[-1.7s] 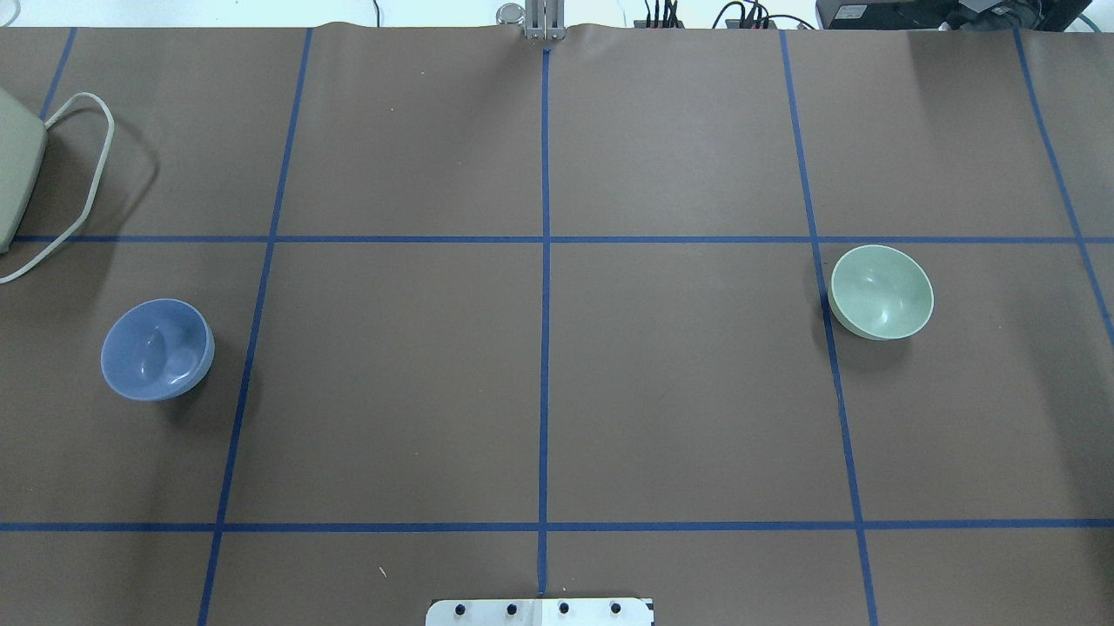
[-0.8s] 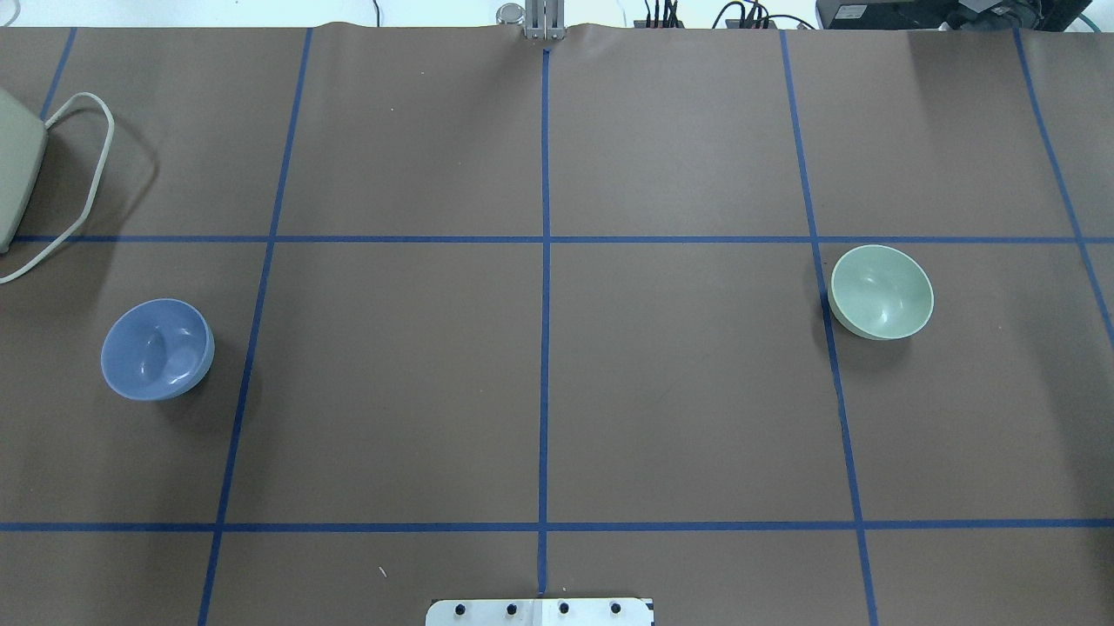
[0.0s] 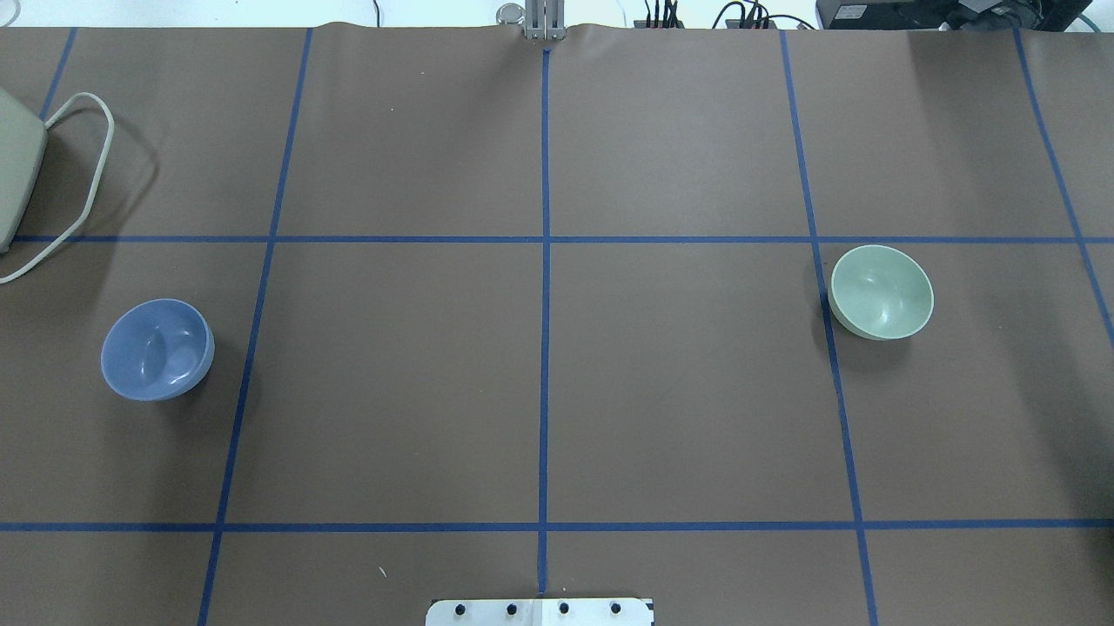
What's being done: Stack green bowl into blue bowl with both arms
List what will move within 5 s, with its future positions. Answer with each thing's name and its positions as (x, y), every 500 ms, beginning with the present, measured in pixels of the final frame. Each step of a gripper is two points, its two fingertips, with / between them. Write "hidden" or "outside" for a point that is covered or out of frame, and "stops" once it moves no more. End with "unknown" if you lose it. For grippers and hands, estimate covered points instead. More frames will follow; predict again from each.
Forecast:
blue bowl: (157, 349) (157, 349) (157, 349) (160, 349) (199, 334) (256, 323) (402, 329) (541, 336) (544, 342) stops
robot's left gripper: outside outside (33, 312)/(90, 322) (96, 340)/(125, 346) (130, 341)/(132, 342) (209, 305)/(212, 305) (383, 305)/(385, 305) (492, 334)/(495, 334) (498, 342)/(500, 342) (484, 332)/(514, 333) (326, 269)/(397, 282)
robot's right gripper: outside (1051, 241)/outside (1022, 256)/(1088, 250) (1022, 257)/(1088, 251) (1022, 257)/(1088, 251) (1020, 255)/(1086, 249) (1018, 254)/(1084, 248) (1017, 254)/(1082, 248) (1017, 254)/(1082, 248) (1016, 254)/(1081, 247) (991, 257)/(1055, 251)

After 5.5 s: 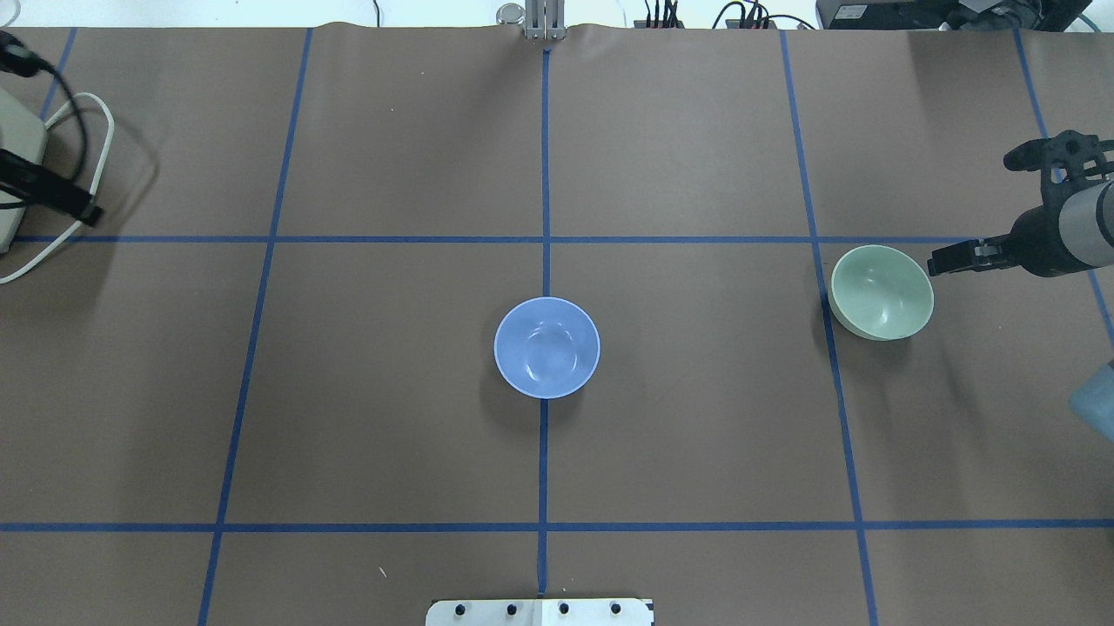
green bowl: (881, 292) (881, 292) (880, 292) (876, 293) (861, 283) (827, 265) (711, 223) (567, 274) (554, 309) (543, 338) (546, 342)
robot's left gripper: (30, 192)/(99, 220) outside outside outside outside outside stops
robot's right gripper: (933, 268)/(998, 261) (905, 264)/(965, 256) (894, 265)/(927, 260) (901, 281)/(922, 278) (913, 284)/(916, 283) (880, 261)/(882, 260) (760, 226)/(763, 226) (621, 290)/(625, 291) (592, 339)/(595, 339) (595, 351)/(598, 351) (597, 353)/(600, 354)

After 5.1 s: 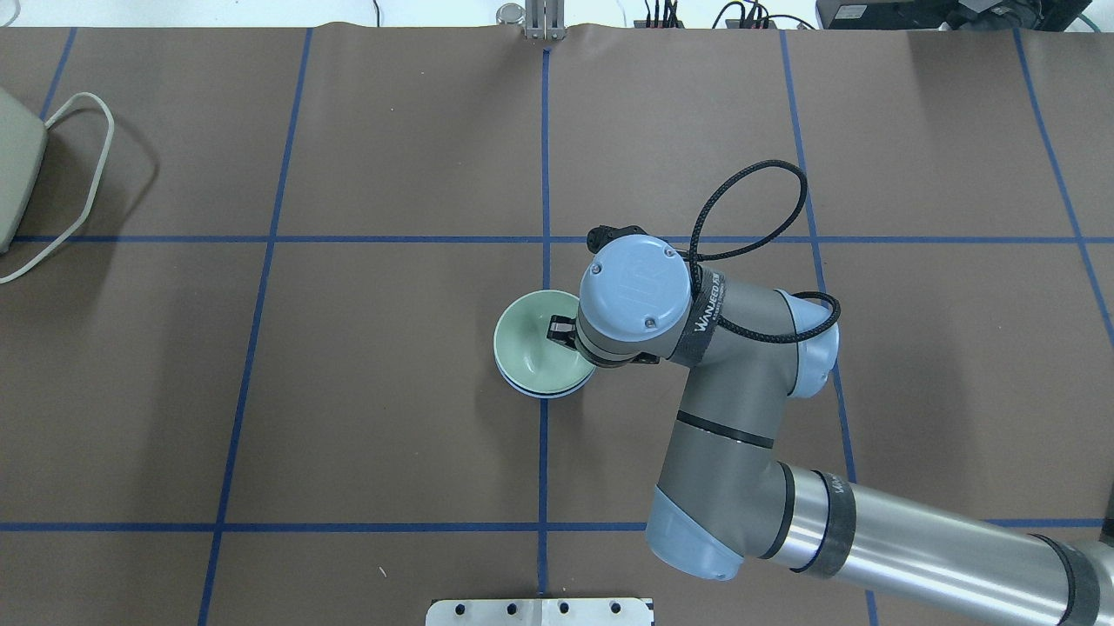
robot's right gripper: (597, 354)/(600, 355) (596, 356)/(599, 357) (594, 354)/(602, 356) (600, 298)/(659, 310) (732, 207)/(803, 208) (992, 176)/(1064, 163) outside outside outside stops

